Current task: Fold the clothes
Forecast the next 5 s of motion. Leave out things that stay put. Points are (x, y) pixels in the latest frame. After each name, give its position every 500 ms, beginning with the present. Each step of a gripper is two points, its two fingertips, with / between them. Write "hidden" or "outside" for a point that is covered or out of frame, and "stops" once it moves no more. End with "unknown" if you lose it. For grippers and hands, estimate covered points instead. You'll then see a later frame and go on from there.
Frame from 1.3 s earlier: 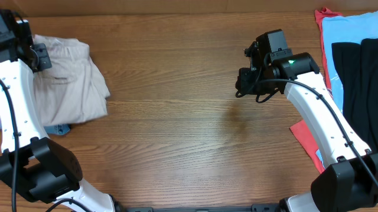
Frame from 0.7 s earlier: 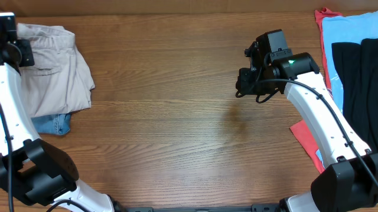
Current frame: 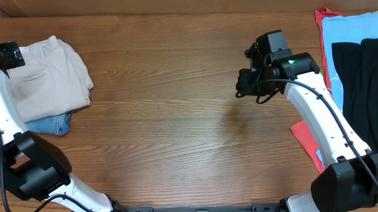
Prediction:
robot's left gripper: outside/(12, 56) (49, 59)/(77, 49) (123, 58)/(150, 57) (120, 55)/(153, 56) (98, 78)/(135, 79) (82, 125)/(122, 124) (83, 133)/(122, 132) stops
robot's right gripper: (237, 88)/(243, 88) (226, 87)/(253, 88) (227, 69)/(254, 67) (241, 69)/(270, 69) (258, 97)/(291, 99) (267, 125)/(300, 128) (267, 125)/(300, 128) (267, 126)/(301, 126) (269, 124)/(303, 119) (268, 120)/(302, 114) (262, 123)/(294, 116)

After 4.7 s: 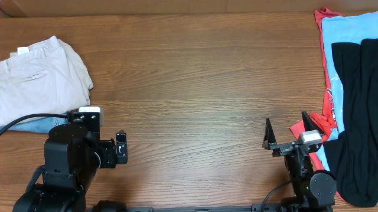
robot's left gripper: (83, 133)/(122, 132) (83, 133)/(122, 132) (83, 133)/(122, 132) (83, 133)/(122, 132) (80, 152)/(117, 147) (96, 135)/(129, 133) (87, 120)/(121, 118) (95, 126)/(126, 123) stops
robot's right gripper: (267, 119)/(302, 112) (262, 123)/(294, 116) stops

